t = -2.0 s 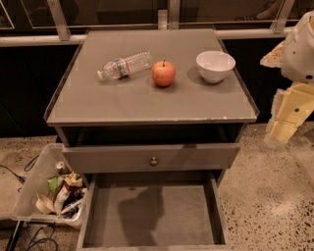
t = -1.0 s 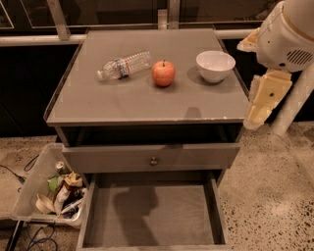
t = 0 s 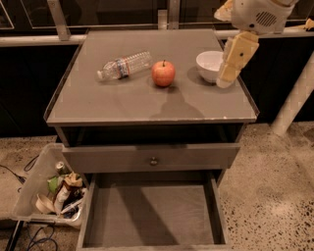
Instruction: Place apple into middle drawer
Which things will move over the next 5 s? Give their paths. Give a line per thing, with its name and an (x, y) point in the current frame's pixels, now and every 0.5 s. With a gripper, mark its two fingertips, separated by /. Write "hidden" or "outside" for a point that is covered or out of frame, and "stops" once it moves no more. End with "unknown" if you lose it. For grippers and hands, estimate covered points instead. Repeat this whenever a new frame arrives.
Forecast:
robot gripper with yellow fingers: (223, 85)/(216, 16) (203, 79)/(198, 14) (184, 74)/(180, 13) (166, 70)/(158, 13) (161, 70)/(153, 16) (160, 71)/(155, 17) (162, 78)/(161, 26) (169, 81)/(172, 30) (173, 82)/(177, 34) (171, 89)/(176, 42) (164, 89)/(171, 44)

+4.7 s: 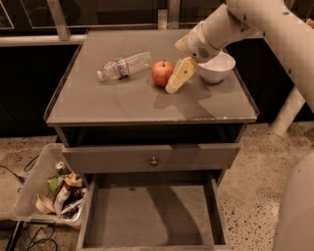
robot gripper with yellow fingers: (170, 91)/(176, 45) (161, 89)/(168, 44) (157, 89)/(163, 43) (154, 89)/(157, 42) (153, 88)/(154, 41) (156, 88)/(156, 43) (161, 90)/(163, 48) (159, 93)/(163, 55) (158, 91)/(161, 58) (157, 86)/(158, 65) (157, 85)/(158, 66)

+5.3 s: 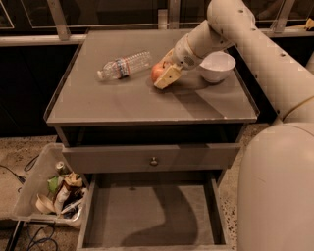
red apple: (163, 75) (166, 70) (170, 61) (179, 66) (193, 80) (202, 103) (207, 121) (189, 146) (179, 166) (174, 183) (174, 187)
robot gripper with yellow fingers: (157, 85)/(158, 66) (160, 82)/(162, 60) (164, 76)/(166, 50) (172, 83)/(174, 52) (184, 99)/(187, 64) (192, 122)/(196, 85) (196, 139)/(202, 103) (180, 164)/(184, 130) (171, 183)/(175, 150) (166, 200)/(169, 168) (165, 201)/(171, 172)

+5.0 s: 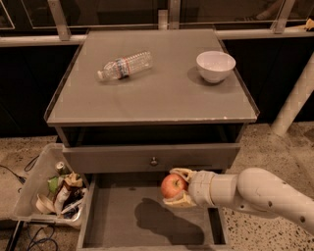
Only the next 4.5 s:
red apple: (174, 187) (175, 190) (175, 193) (173, 203) (172, 207) (170, 208) (169, 209) stops
robot gripper with yellow fingers: (165, 201)/(171, 172) (166, 203)/(173, 176) (165, 206)/(173, 179) (164, 214)/(173, 190) (163, 218)/(173, 196) (162, 218)/(170, 197) (161, 219)/(170, 198) (161, 219)/(170, 198) (161, 219)/(170, 198) (160, 230)/(178, 193)

